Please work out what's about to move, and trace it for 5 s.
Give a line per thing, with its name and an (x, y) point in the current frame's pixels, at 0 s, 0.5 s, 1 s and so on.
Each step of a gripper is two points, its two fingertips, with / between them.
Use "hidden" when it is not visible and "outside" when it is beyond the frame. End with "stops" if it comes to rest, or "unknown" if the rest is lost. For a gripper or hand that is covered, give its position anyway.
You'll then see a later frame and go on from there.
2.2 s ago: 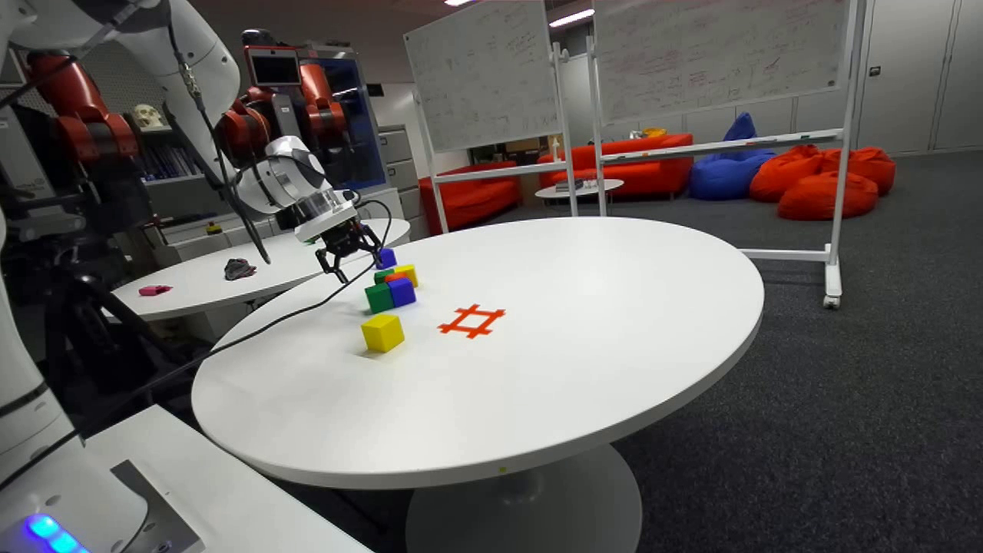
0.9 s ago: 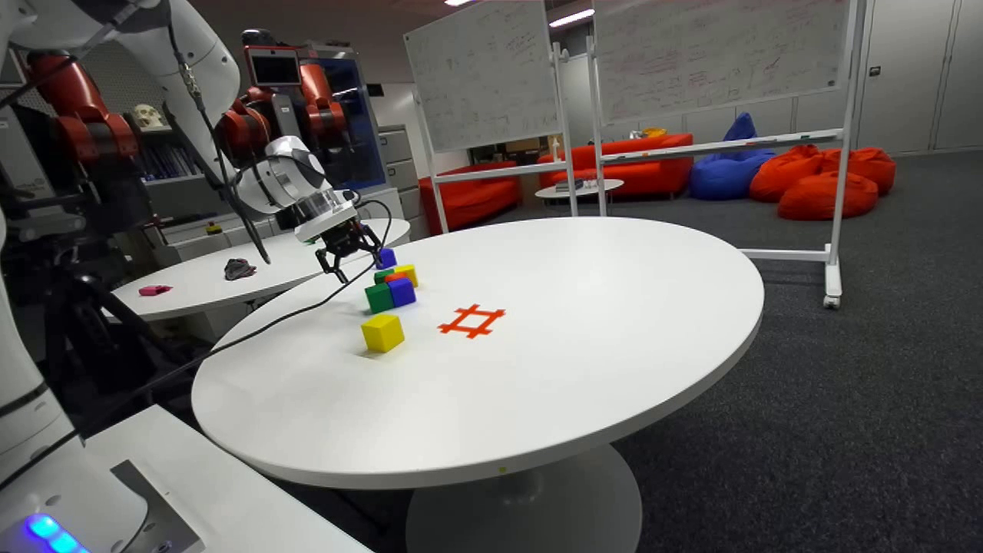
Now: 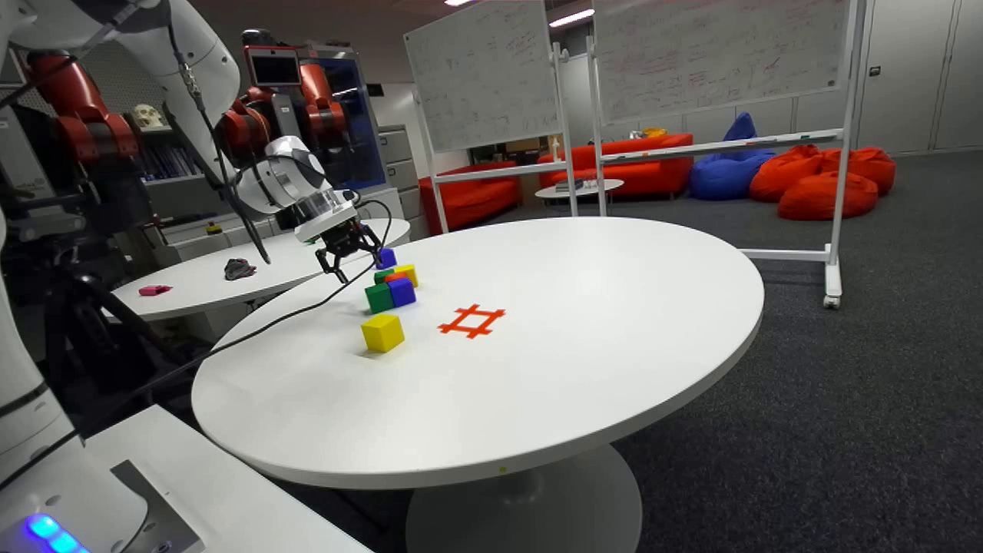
gripper: (380, 264)/(349, 281) (368, 266)/(336, 281) (366, 262)/(332, 274) (359, 259)/(323, 270) (357, 260)/(322, 272) (373, 255)/(339, 264) (387, 244)/(354, 252) (390, 242)/(356, 250) (395, 241)/(362, 249) (407, 238)/(374, 244) (415, 227)/(383, 230)

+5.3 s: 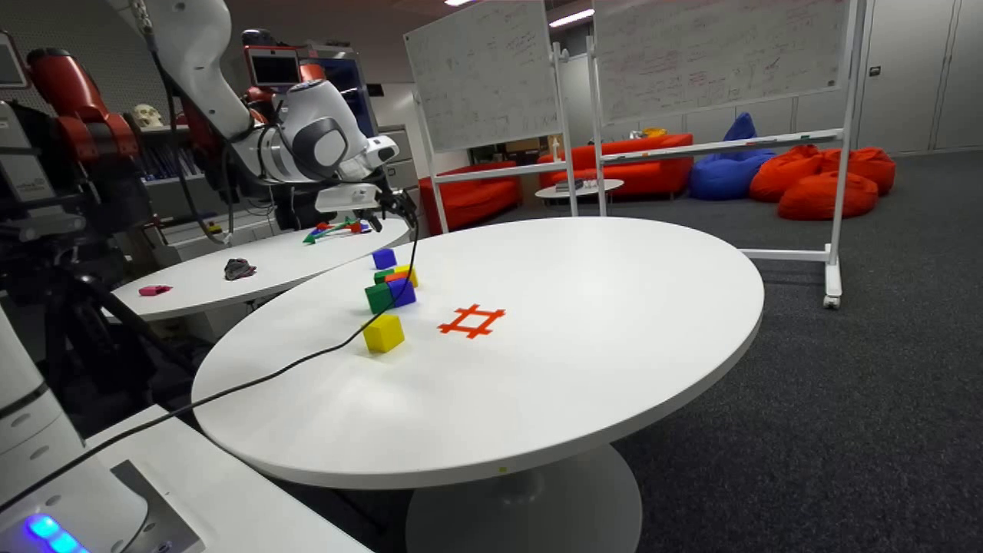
gripper: (413, 227)/(382, 229) (414, 248)/(383, 250) (410, 255)/(378, 257) (409, 254)/(377, 256) (403, 259)/(371, 262) (387, 272)/(354, 277) (385, 272)/(351, 278) (385, 272)/(351, 278) (378, 277)/(342, 284) stops

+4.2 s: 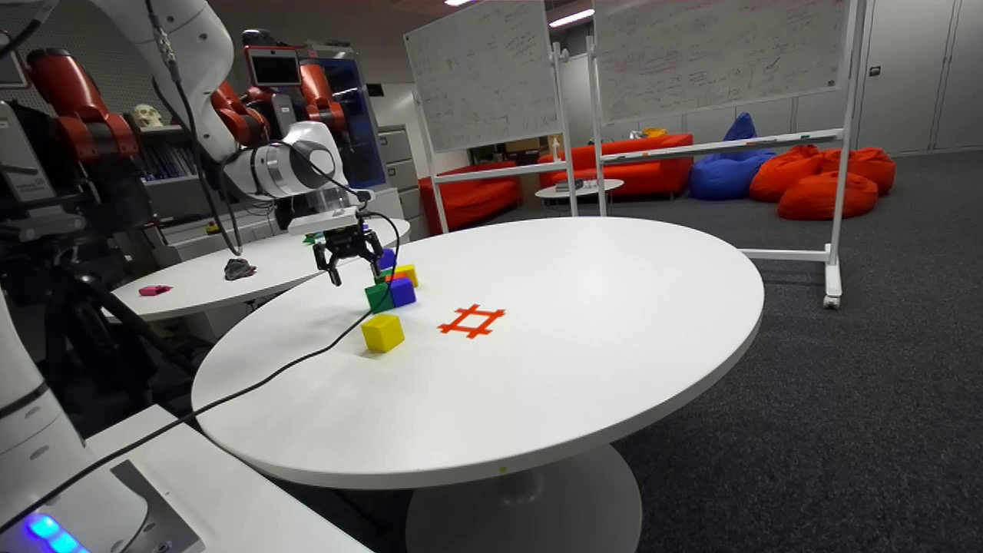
gripper: (377, 277)/(342, 284) (377, 276)/(341, 284) (371, 281)/(335, 291) (364, 286)/(328, 298) (363, 286)/(327, 301) (361, 283)/(326, 298) (352, 289)/(318, 305) (353, 289)/(318, 305) (358, 287)/(324, 303) (376, 271)/(343, 285) (379, 270)/(345, 285)

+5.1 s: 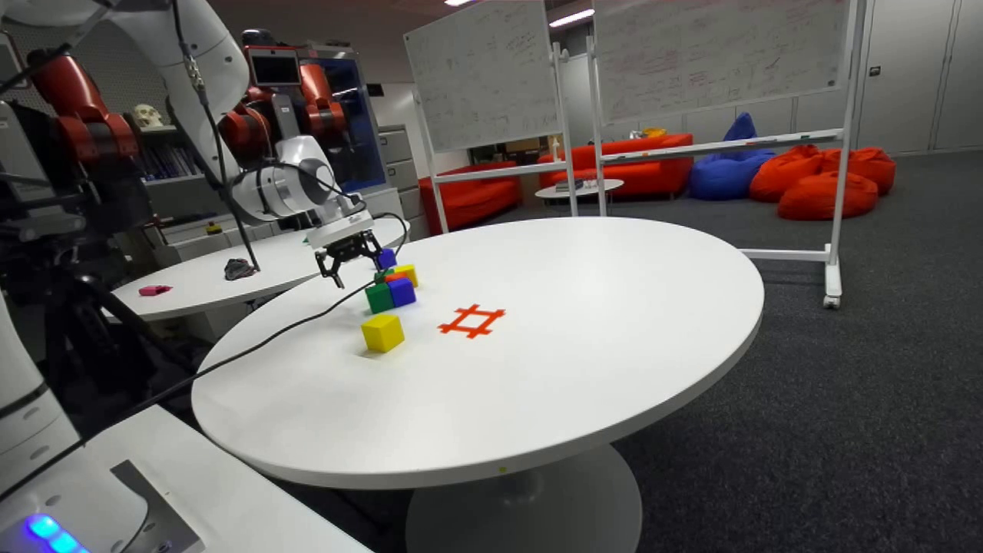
red cube: (396, 286) (396, 286) (398, 286) (401, 284) (402, 284) (402, 284) (404, 283) (405, 283) (407, 282) (414, 281) (418, 280)

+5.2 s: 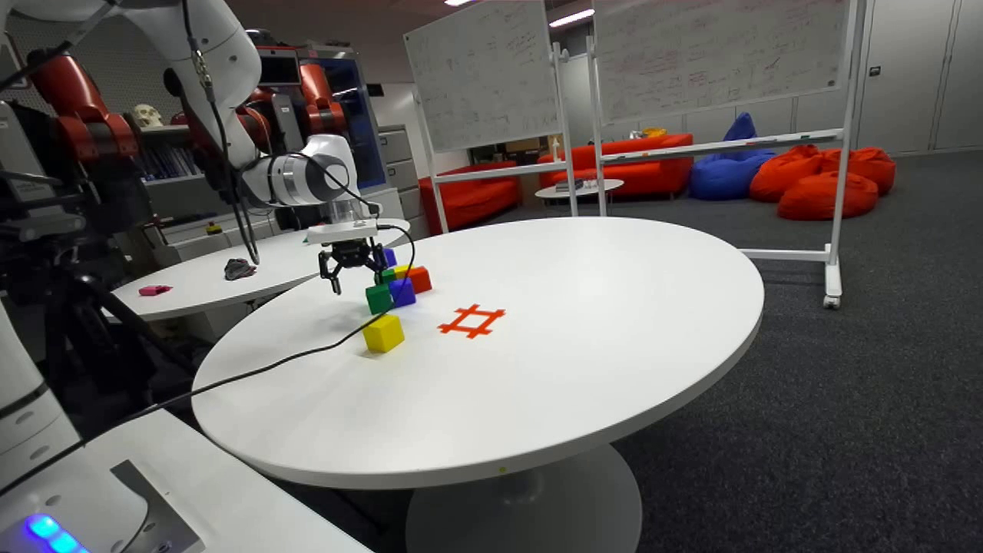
green cube: (379, 298) (379, 298) (377, 301) (375, 305) (369, 310) (362, 313) (358, 315) (351, 317) (327, 324) stops
gripper: (380, 287)/(342, 293) (380, 287)/(343, 293) (384, 289)/(346, 291) (384, 291)/(346, 292) (382, 295)/(344, 296) (379, 322)/(341, 322) (379, 322)/(341, 322) (371, 320)/(332, 321) (341, 320)/(300, 324) (331, 314)/(288, 319) (330, 315)/(288, 319)

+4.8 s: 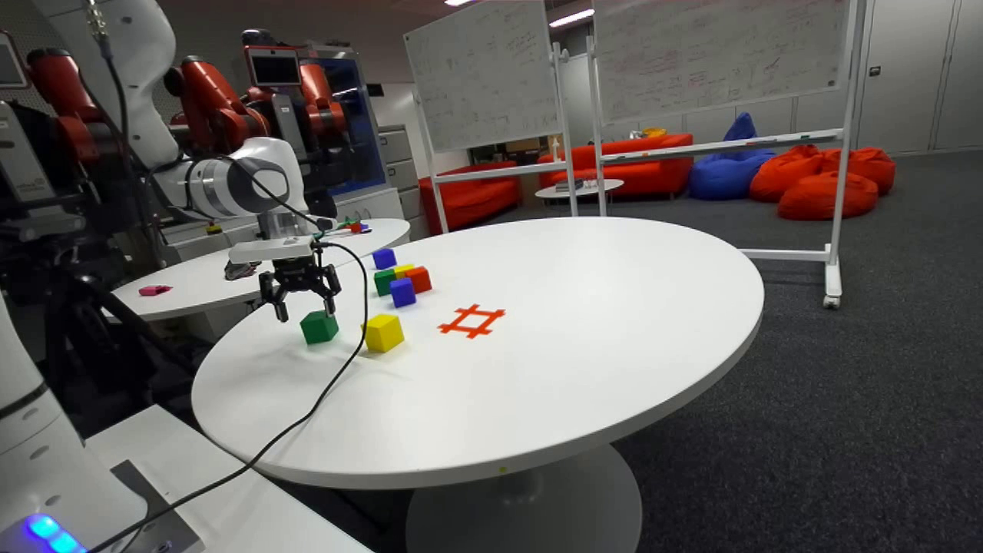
gripper: (330, 315)/(288, 320) (337, 305)/(297, 308) (337, 272)/(300, 272) (334, 261)/(297, 261) (346, 245)/(312, 240) (374, 207)/(342, 196) (378, 199)/(347, 187) (381, 209)/(347, 202) (394, 222)/(358, 227) (394, 217)/(358, 224) (399, 224)/(362, 244)

